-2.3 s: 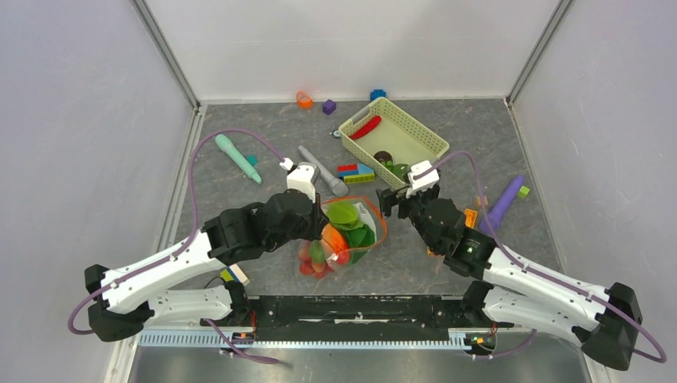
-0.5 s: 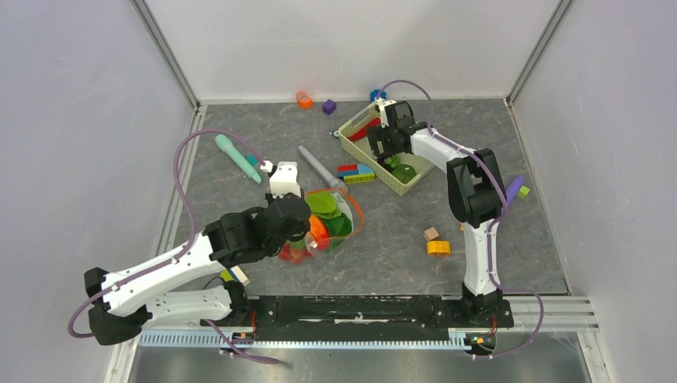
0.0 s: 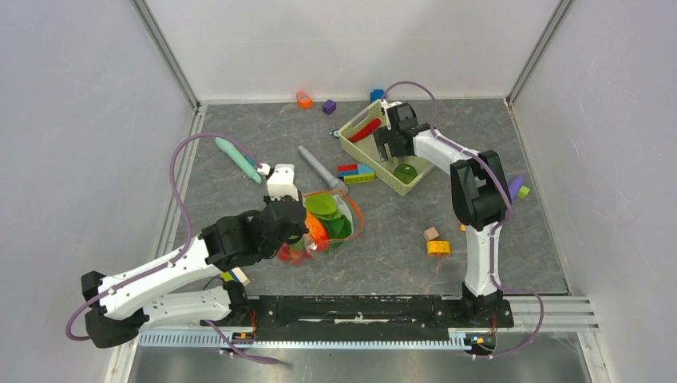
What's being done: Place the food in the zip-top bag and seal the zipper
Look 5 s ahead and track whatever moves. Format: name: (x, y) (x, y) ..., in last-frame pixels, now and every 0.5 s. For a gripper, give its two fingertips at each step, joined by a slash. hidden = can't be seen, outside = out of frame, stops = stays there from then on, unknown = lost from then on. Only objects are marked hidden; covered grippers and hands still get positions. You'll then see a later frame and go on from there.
clear zip-top bag with orange zipper: (322, 226) (321, 226) (320, 226) (320, 226) (321, 227) (322, 227) (323, 227) (323, 227) (322, 230) (319, 235) (320, 242)
dark purple round fruit: (385, 157) (387, 155) (389, 149) (391, 136) (390, 132) (387, 131) (385, 133) (390, 140) (369, 180) (344, 219) (332, 219)
orange toy carrot: (315, 230) (314, 230) (314, 230) (314, 230) (315, 230) (316, 231) (318, 231) (318, 231) (316, 234) (315, 243) (320, 249)
green leafy vegetable: (329, 216) (328, 216) (328, 216) (328, 217) (329, 217) (330, 218) (331, 219) (331, 219) (330, 222) (332, 232) (332, 234)
robot's left gripper: (304, 209)/(304, 209) (303, 209)/(303, 209) (303, 209)/(303, 209) (303, 210)/(303, 210) (304, 211)/(304, 211) (306, 211)/(306, 211) (307, 211)/(307, 211) (308, 210)/(308, 210) (309, 215)/(309, 215) (311, 223)/(311, 223) (319, 233)/(319, 233)
robot's right gripper: (387, 156)/(412, 148) (387, 150)/(411, 143) (395, 160)/(400, 158) (399, 144)/(402, 144) (399, 144)/(404, 143) (378, 134)/(403, 125) (380, 134)/(402, 126) (390, 140)/(407, 133) (363, 183)/(379, 170) (332, 246)/(340, 226) (320, 222)/(336, 207)

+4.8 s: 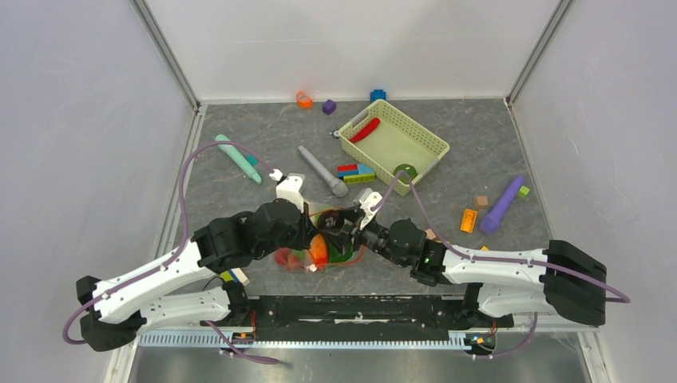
clear zip-top bag with orange zipper: (320, 240) (320, 246) (317, 246) (317, 241) (319, 239) (320, 239) (320, 240) (320, 241) (320, 242) (323, 239) (330, 221)
dark purple round fruit: (330, 221) (335, 214) (339, 217) (343, 221) (344, 222) (346, 222) (345, 225) (340, 228) (336, 231) (344, 229) (332, 215)
orange toy carrot: (317, 250) (323, 248) (319, 246) (315, 242) (313, 240) (313, 240) (314, 242) (317, 244) (318, 246) (321, 244) (323, 234)
green leafy vegetable: (334, 238) (328, 226) (324, 222) (326, 221) (326, 223) (326, 224) (327, 225) (328, 226) (329, 226) (331, 225) (336, 212)
red berry bunch with leaf: (293, 257) (306, 269) (305, 271) (304, 266) (301, 265) (299, 266) (300, 266) (300, 268) (300, 269) (304, 266) (321, 252)
robot's left gripper: (316, 230)/(316, 230) (322, 236)/(322, 236) (316, 231)/(316, 231) (307, 223)/(307, 223) (304, 222)/(304, 222) (305, 223)/(305, 223) (306, 224)/(306, 224) (308, 225)/(308, 225) (313, 226)/(313, 226) (313, 225)/(313, 225) (312, 214)/(312, 214)
robot's right gripper: (321, 229)/(335, 211) (322, 217)/(341, 206) (328, 215)/(352, 202) (318, 223)/(344, 201) (327, 217)/(354, 192) (370, 217)/(400, 207) (362, 227)/(388, 217) (361, 226)/(384, 217) (351, 226)/(368, 219) (357, 222)/(357, 222) (347, 201)/(347, 201)

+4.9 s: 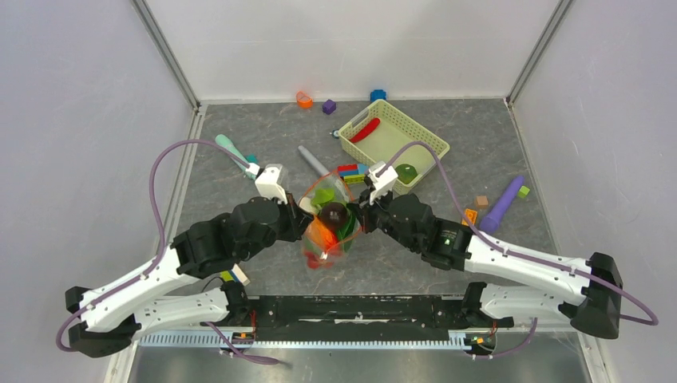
dark purple round fruit: (333, 216) (323, 208) (318, 210) (314, 213) stops
green-yellow mango: (405, 173) (405, 173) (405, 173) (405, 173) (405, 173) (405, 173) hidden hidden hidden (395, 167) (390, 170)
orange toy carrot: (323, 234) (326, 238) (327, 244) (322, 246) (317, 245) stops
red berry bunch with leaf: (319, 252) (332, 253) (336, 258) (333, 262) stops
robot's left gripper: (312, 216)/(312, 216) (312, 215)/(312, 215) (323, 222)/(323, 222) (312, 220)/(312, 220) (303, 221)/(303, 221) stops
robot's right gripper: (348, 203)/(348, 203) (352, 195)/(352, 195) (335, 212)/(335, 212) (342, 210)/(342, 210) (337, 210)/(338, 209) (330, 216)/(343, 199) (329, 189)/(353, 161) (358, 118)/(389, 111) (362, 124)/(383, 127) (359, 117)/(375, 124) (363, 115)/(375, 123)

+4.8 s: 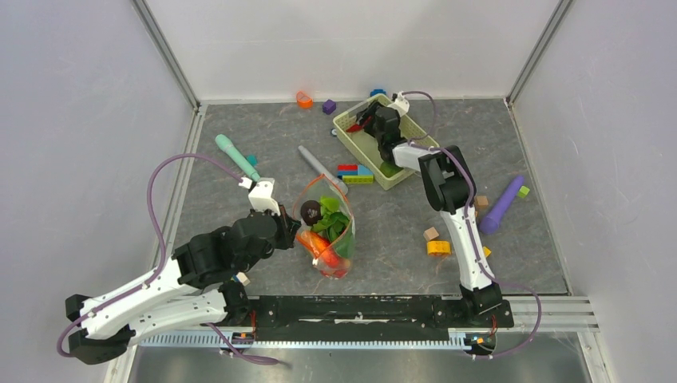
red chili pepper: (362, 124) (364, 124) (368, 129) (378, 128) (369, 134) (329, 164) (291, 196) (305, 197) (316, 202) (320, 218) (320, 227)
green-yellow mango: (390, 167) (390, 172) (393, 179) (398, 184) (399, 183) hidden hidden hidden (399, 183) stops
robot's right gripper: (361, 114)/(374, 122) (366, 107)/(375, 114) (370, 113)/(375, 116) (377, 107)/(383, 109) (381, 99)/(388, 98) (321, 151)/(326, 143) (279, 195)/(282, 184) (291, 196)/(296, 186) (301, 200)/(307, 191) (306, 225)/(308, 214) (306, 240)/(302, 230)

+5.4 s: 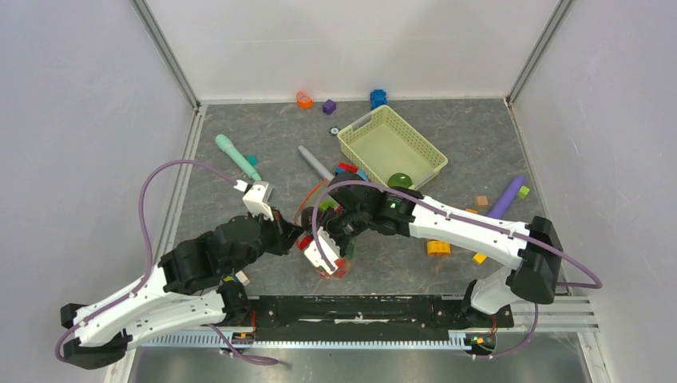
green-yellow mango: (400, 183) (400, 183) hidden (400, 183) (400, 183) (401, 184) (401, 184) (399, 183) (389, 176) (372, 169) (356, 162)
robot's right gripper: (315, 243)/(307, 235) (327, 248)/(310, 228) (327, 233)/(307, 202) (348, 152)/(374, 124) (385, 145)/(412, 133) (389, 175)/(414, 166) (390, 189)/(410, 181) (390, 188)/(409, 181) (389, 160)/(409, 154) (390, 139)/(412, 132) (360, 150)/(376, 135)

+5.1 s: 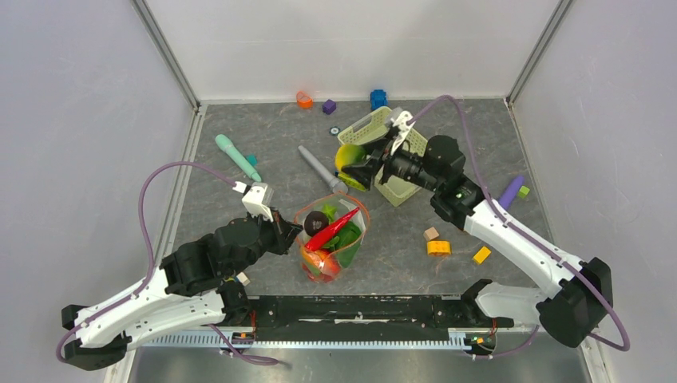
clear zip-top bag with orange zipper: (332, 236) (331, 236) (330, 236) (330, 236) (335, 235) (349, 232) (363, 230) (372, 227) (380, 223) stops
dark purple round fruit: (315, 223) (315, 223) (315, 223) (314, 223) (314, 223) hidden hidden hidden (378, 202) (373, 202) (371, 202)
red chili pepper: (330, 231) (330, 232) (329, 235) (330, 233) (336, 233) (351, 233) (366, 233) (375, 229) (381, 224) (377, 221) (373, 220)
green-yellow mango: (351, 160) (328, 197) (322, 220) (326, 214) (333, 210) (348, 206) (362, 202) (377, 199) (392, 196) stops
orange toy carrot: (319, 260) (319, 260) (319, 260) (319, 260) (325, 259) (339, 257) (354, 254) (360, 248) (364, 241) stops
green leafy vegetable: (342, 233) (342, 235) (342, 238) (341, 239) (346, 239) (362, 237) (377, 236) (386, 235) (392, 233) (388, 232) (386, 231)
red berry bunch with leaf: (323, 267) (323, 267) (323, 267) (323, 267) (327, 266) (340, 264) (353, 262) (358, 257) (361, 250) stops
robot's left gripper: (301, 226)/(301, 226) (301, 226)/(301, 226) (302, 226)/(302, 226) (302, 226)/(302, 226) (302, 226)/(302, 226) (307, 229)/(307, 229) (355, 227)/(355, 227) (380, 218)/(380, 218) (377, 202)/(377, 202) (363, 202)/(382, 222) (326, 229)/(339, 257)
robot's right gripper: (344, 167)/(357, 149) (317, 215)/(325, 190) (319, 231)/(326, 204) (319, 228)/(332, 196) (340, 215)/(361, 187) (358, 210)/(358, 210) (374, 209)/(374, 209) (399, 204)/(399, 204) (405, 202)/(406, 202) (406, 204)/(406, 204) (401, 205)/(401, 205)

